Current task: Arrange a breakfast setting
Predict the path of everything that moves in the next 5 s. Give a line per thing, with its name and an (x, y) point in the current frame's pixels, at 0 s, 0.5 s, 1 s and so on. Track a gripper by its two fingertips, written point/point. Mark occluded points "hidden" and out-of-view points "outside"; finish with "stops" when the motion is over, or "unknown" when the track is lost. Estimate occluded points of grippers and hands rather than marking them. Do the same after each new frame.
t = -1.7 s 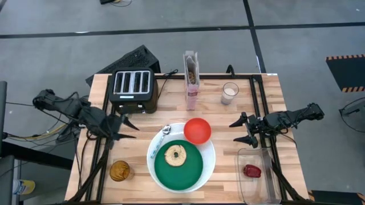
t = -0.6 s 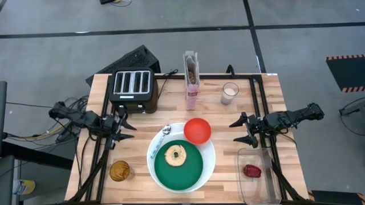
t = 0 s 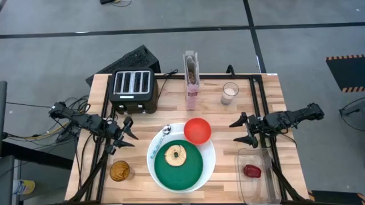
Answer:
robot's right gripper: (233, 140)/(229, 127) (233, 140)/(229, 127) (233, 140)/(229, 127) (233, 139)/(229, 127) (233, 138)/(229, 128) (237, 129)/(232, 120) (252, 129)/(249, 118) (258, 139)/(256, 132) (260, 150)/(260, 143) (264, 160)/(263, 148) (263, 168)/(261, 154)

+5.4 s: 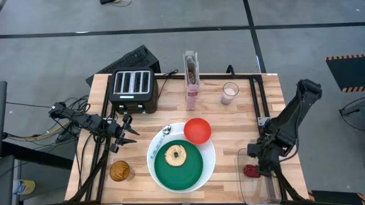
dark red apple: (252, 171) (252, 171) (252, 172) (252, 173) (253, 175) (237, 155) (218, 145) (202, 151) (194, 163) (190, 170) (190, 169)
robot's right gripper: (256, 172)/(256, 157) (253, 179)/(253, 163) (251, 180)/(252, 164) (251, 182)/(252, 168) (253, 182)/(252, 171) (236, 160)/(236, 149) (218, 148)/(217, 135) (202, 159)/(202, 145) (195, 170)/(194, 157) (190, 177)/(190, 164) (190, 176)/(190, 164)

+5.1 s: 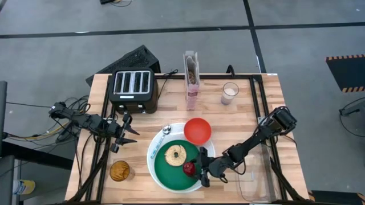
dark red apple: (189, 169) (186, 172) (182, 178) stops
robot's right gripper: (189, 176)/(189, 163) (189, 176)/(189, 160) (189, 179)/(189, 163) (194, 171)/(191, 155) (213, 148)/(204, 134) (223, 135)/(216, 122) (214, 118)/(217, 106) (200, 111)/(207, 103) (186, 108)/(195, 103) (188, 104)/(198, 100) (188, 106)/(199, 102)

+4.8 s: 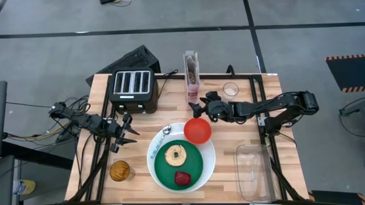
pink cereal box: (192, 80) (192, 80) (190, 80) (190, 79) (192, 74) (192, 69) (192, 69) (191, 68) (190, 68) (188, 69) (185, 70)
robot's right gripper: (189, 104)/(200, 99) (187, 104)/(198, 101) (186, 101)/(197, 98) (184, 100)/(196, 98) (188, 94)/(201, 92) (191, 90)/(203, 88) (189, 91)/(200, 89) (191, 90)/(198, 89) (191, 90)/(198, 89) (191, 91)/(197, 90) (193, 93)/(198, 90)

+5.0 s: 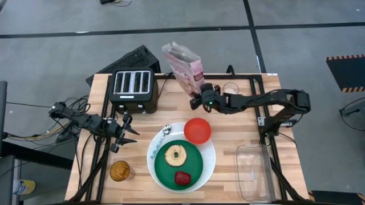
pink cereal box: (185, 70) (195, 86) (206, 102) (214, 113) (221, 121) (223, 119) (224, 116) stops
robot's right gripper: (193, 93)/(198, 90) (206, 105)/(210, 100) (223, 116)/(226, 108) (236, 121)/(238, 113) (246, 117)/(246, 109) (248, 112)/(248, 104) (247, 106)/(247, 99) (247, 106)/(246, 98) (245, 107)/(244, 100) (244, 108)/(242, 101) (243, 105)/(241, 98)

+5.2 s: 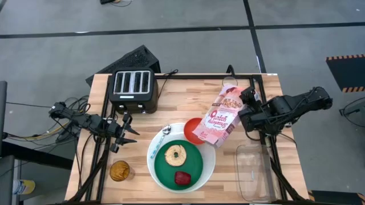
pink cereal box: (224, 115) (225, 112) (226, 109) stops
robot's right gripper: (243, 102)/(240, 95) (243, 99)/(240, 93) (244, 95)/(242, 88) stops

